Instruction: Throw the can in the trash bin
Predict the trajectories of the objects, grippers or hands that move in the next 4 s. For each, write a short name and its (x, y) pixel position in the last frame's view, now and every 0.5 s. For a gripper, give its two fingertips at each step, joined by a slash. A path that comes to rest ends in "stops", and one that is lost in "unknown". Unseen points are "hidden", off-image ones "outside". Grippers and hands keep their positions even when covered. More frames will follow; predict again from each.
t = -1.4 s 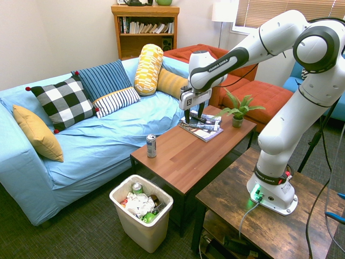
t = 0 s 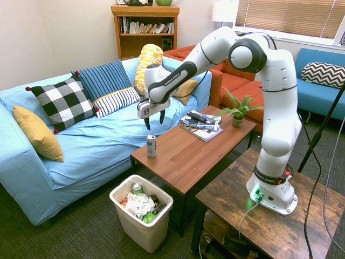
silver and blue drink can: (151, 146) (151, 146) (151, 146) (151, 146) (151, 146) (144, 149) (131, 158) (132, 175) (133, 175)
robot gripper: (149, 130)/(161, 124) (146, 139)/(158, 133) (145, 145)/(157, 139) (145, 148)/(156, 142) (146, 148)/(155, 143) (141, 152)/(149, 147) (129, 161)/(136, 155) (131, 180)/(136, 172) (132, 180)/(138, 172)

